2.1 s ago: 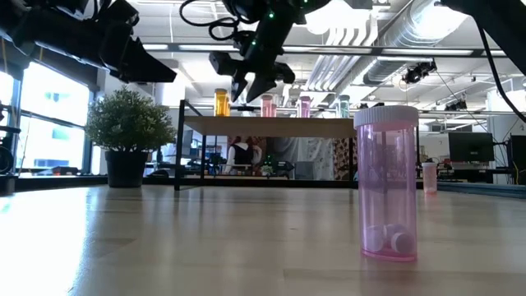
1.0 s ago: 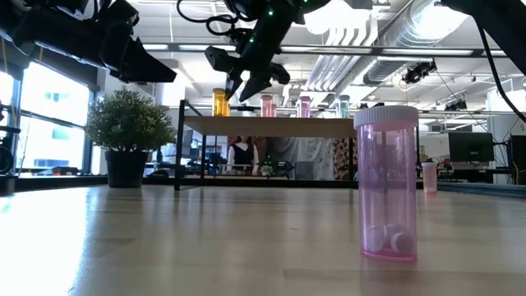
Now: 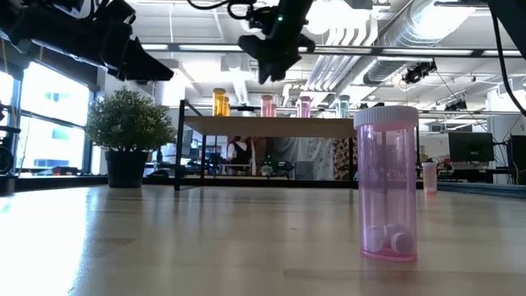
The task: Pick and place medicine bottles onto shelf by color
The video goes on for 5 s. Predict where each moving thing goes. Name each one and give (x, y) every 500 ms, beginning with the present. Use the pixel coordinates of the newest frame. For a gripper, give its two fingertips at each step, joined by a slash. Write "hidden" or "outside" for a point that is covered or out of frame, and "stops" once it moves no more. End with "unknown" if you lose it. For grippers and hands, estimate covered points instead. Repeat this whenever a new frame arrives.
robot's left gripper: (170, 76)/(173, 75) (164, 69)/(167, 68) stops
robot's right gripper: (262, 83)/(272, 81) (307, 83)/(316, 76) (353, 72)/(361, 67) (408, 74)/(419, 76) (419, 81)/(435, 83) (429, 112)/(448, 113) (422, 139)/(442, 143) (418, 157)/(437, 161) (420, 173)/(440, 174) (424, 176)/(437, 176) (424, 176)/(435, 176)

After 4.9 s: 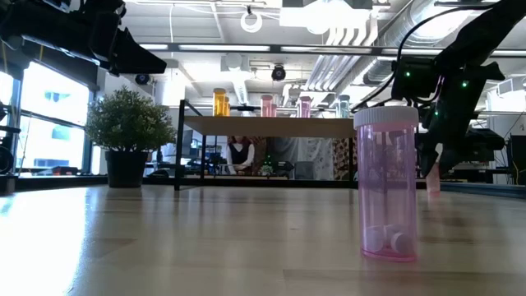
light red pill bottle: (432, 178) (437, 170) (441, 159) (439, 136) (425, 98) (386, 53) (342, 61) (298, 68) (270, 85) (264, 97) (264, 102)
robot's right gripper: (425, 176)/(435, 176) (429, 168)/(440, 168) (433, 156)/(444, 157) (429, 137)/(439, 138) (419, 93)/(428, 95) (378, 47)/(384, 51) (329, 53)/(335, 56) (286, 59)/(291, 62) (265, 80)/(270, 83) (257, 90)/(263, 92) (259, 97)/(265, 99)

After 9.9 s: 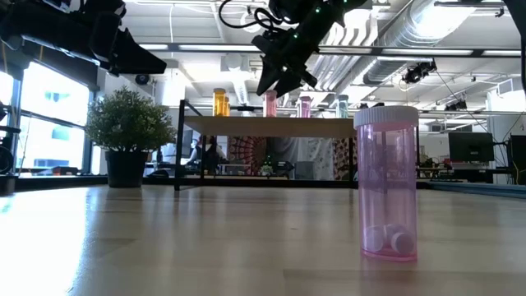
robot's right gripper: (259, 95)/(270, 100) (262, 96)/(272, 101) (268, 78)/(279, 84) (281, 83)/(292, 86) (280, 91)/(291, 92) (279, 91)/(290, 93) (279, 90)/(290, 92) (280, 75)/(290, 76) (281, 84)/(290, 86) (277, 96)/(286, 98) (280, 102)/(289, 103)

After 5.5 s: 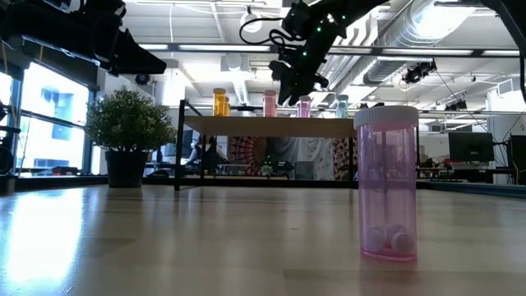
robot's left gripper: (163, 68)/(166, 66) (163, 68)/(166, 66) (163, 68)/(166, 67) (163, 68)/(166, 67) (163, 68)/(166, 67) (163, 68)/(166, 67) (163, 68)/(166, 67) (163, 68)/(166, 67) (163, 68)/(166, 67) (166, 56)/(165, 50) (165, 51)/(160, 41)
robot's right gripper: (280, 104)/(289, 105) (278, 103)/(287, 105) (283, 101)/(293, 103) (282, 109)/(291, 110) (282, 110)/(291, 112) (279, 109)/(288, 111) (278, 108)/(286, 110) (276, 108)/(285, 110) (283, 79)/(292, 82) (285, 50)/(292, 56) (313, 56)/(321, 64)

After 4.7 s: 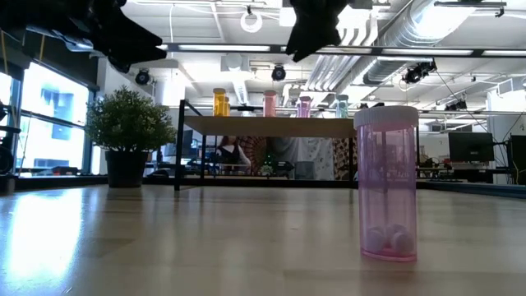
robot's left gripper: (166, 53)/(163, 43) (163, 48)/(157, 36) (155, 36)/(143, 19) (143, 24)/(125, 2) (141, 24)/(124, 1) (143, 27)/(128, 4) (143, 27)/(128, 4) (144, 29)/(130, 8) stops
robot's right gripper: (288, 54)/(295, 61) (328, 55)/(336, 66) (367, 34)/(373, 53) outside/(479, 4) outside outside outside outside outside outside outside

